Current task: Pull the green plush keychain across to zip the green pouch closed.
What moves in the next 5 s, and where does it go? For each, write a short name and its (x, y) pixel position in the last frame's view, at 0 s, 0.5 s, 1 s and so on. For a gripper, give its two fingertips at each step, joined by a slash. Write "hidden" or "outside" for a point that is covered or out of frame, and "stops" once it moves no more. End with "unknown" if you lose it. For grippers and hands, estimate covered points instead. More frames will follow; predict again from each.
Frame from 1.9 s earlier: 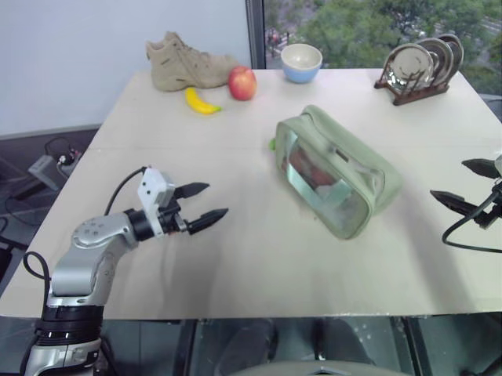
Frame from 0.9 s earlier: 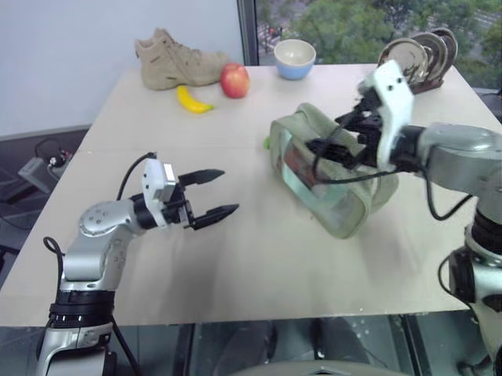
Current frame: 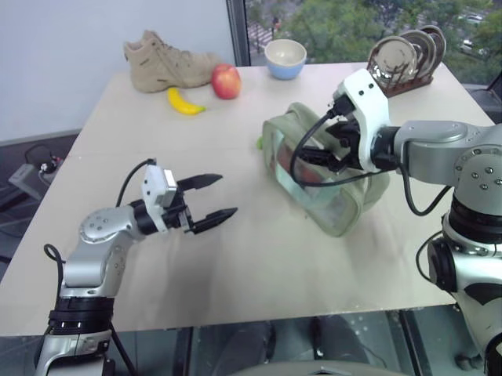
green zippered pouch: (324, 168) (318, 169) (321, 185) (321, 185) (322, 186) (322, 184) (323, 182) (323, 180) stops
green plush keychain: (263, 143) (259, 146) (246, 200) (248, 199) (248, 196) (244, 155) (266, 134) (284, 144) (283, 150) (283, 152) (277, 149)
left gripper: (223, 176)/(238, 208) (224, 175)/(239, 207) (223, 175)/(239, 204) (233, 182)/(250, 209) (243, 191)/(255, 209) (235, 161)/(238, 167) (253, 134)/(252, 145) (265, 136)/(266, 160) (249, 163)/(256, 183) (253, 180)/(259, 190) (260, 182)/(264, 186)
right gripper: (325, 129)/(296, 152) (313, 152)/(303, 162) (333, 164)/(329, 176) (333, 165)/(329, 177) (334, 166)/(329, 177) (333, 167)/(328, 178) (330, 166)/(326, 177) (328, 165)/(323, 176) (327, 164)/(322, 175) (327, 163)/(322, 175) (329, 141)/(320, 165)

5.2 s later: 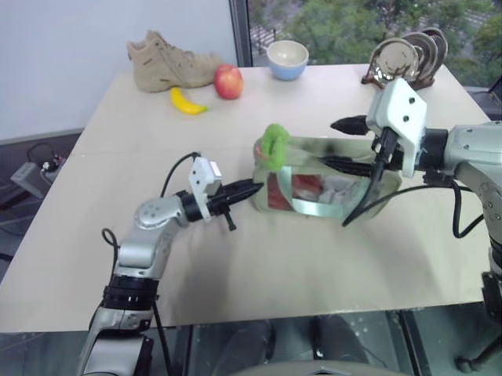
green plush keychain: (273, 147) (238, 172) (253, 169) (252, 169) (252, 170) (252, 169) (253, 168) (253, 164) (269, 151) (285, 138) (292, 129)
left gripper: (260, 181)/(264, 185) (260, 179)/(264, 183) (261, 182)/(265, 185) (250, 177)/(258, 185) (240, 175)/(248, 184) (241, 176)/(247, 185) (248, 177)/(252, 184) (253, 175)/(255, 180) (263, 144)/(266, 159) (273, 113)/(277, 138) (263, 101)/(270, 129)
right gripper: (330, 126)/(318, 159) (293, 127)/(273, 141) (284, 139)/(274, 170) (296, 148)/(285, 173) (305, 156)/(295, 172) (309, 159)/(299, 172) (309, 159)/(300, 172) (310, 159)/(300, 172) (308, 158)/(300, 169) stops

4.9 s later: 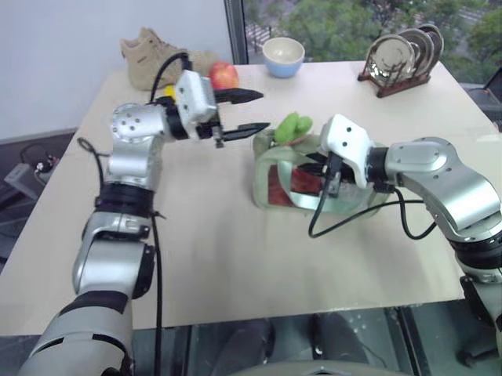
green zippered pouch: (322, 174) (322, 174) (322, 173) (322, 173) (322, 173) (324, 173) (328, 172) stops
green plush keychain: (293, 129) (292, 130) (291, 130) (291, 131) (291, 130) (292, 127) (295, 123) (298, 118) (299, 118) (298, 119) (308, 114)
left gripper: (264, 96)/(271, 124) (260, 125)/(267, 149) (256, 154)/(264, 174) (258, 167)/(262, 174) (255, 170)/(259, 177) (256, 171)/(260, 174) (259, 169)/(262, 172) stops
right gripper: (306, 156)/(297, 167) (306, 157)/(297, 168) (305, 157)/(297, 169) (305, 158)/(297, 170) (305, 158)/(297, 170) (307, 155)/(299, 170) (311, 147)/(302, 168) (314, 140)/(305, 166) (317, 103)/(303, 129) (312, 105)/(300, 122) (323, 105)/(314, 115)

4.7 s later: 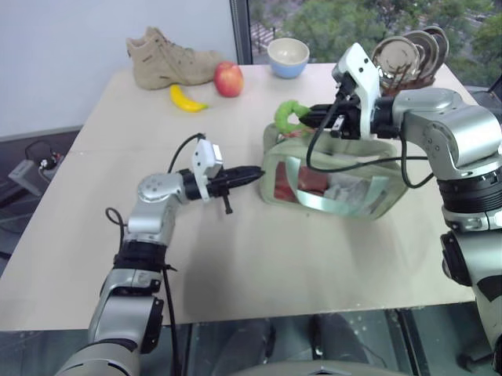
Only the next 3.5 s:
green zippered pouch: (333, 172) (329, 169) (326, 166) (322, 165) (316, 164) (318, 169) (318, 172) (328, 172)
green plush keychain: (294, 118) (317, 111) (340, 103) (382, 115) (424, 144) (409, 168) (393, 195) (398, 189)
left gripper: (262, 168)/(265, 172) (258, 167)/(262, 171) (255, 166)/(258, 170) (251, 167)/(254, 170) (248, 168)/(251, 172) (249, 168)/(252, 172) (248, 172)/(251, 175) (224, 161)/(243, 181)
right gripper: (308, 109)/(299, 119) (333, 103)/(323, 112) (357, 97)/(348, 104) (395, 113)/(388, 118) (433, 146)/(428, 152) (412, 168)/(407, 174) (391, 187)/(384, 195) (435, 202)/(405, 222)

